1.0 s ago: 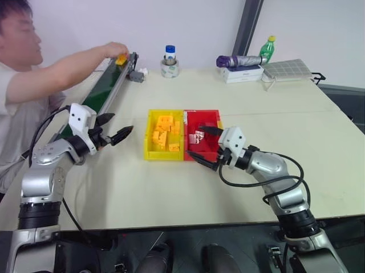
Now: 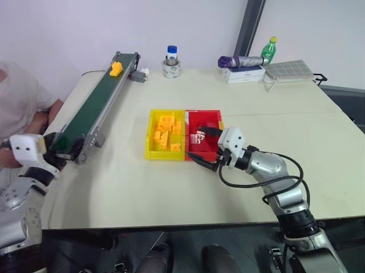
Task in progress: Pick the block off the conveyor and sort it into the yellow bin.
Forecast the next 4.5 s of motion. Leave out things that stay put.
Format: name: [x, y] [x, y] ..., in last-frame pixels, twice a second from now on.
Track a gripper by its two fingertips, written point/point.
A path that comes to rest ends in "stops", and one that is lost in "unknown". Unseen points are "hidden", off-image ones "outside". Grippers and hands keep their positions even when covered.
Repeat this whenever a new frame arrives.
yellow toy block: [116, 69] [110, 75] [106, 82] [101, 90] [96, 98] [88, 108] [81, 118] [79, 125] [131, 116] [160, 126]
left gripper: [56, 133]/[82, 137] [47, 136]/[75, 136] [44, 135]/[74, 135] [46, 130]/[75, 131] [56, 115]/[83, 119] [65, 116]/[89, 120] [67, 117]/[91, 121] [74, 118]/[89, 122] [127, 108]/[141, 112] [156, 113]/[174, 119]

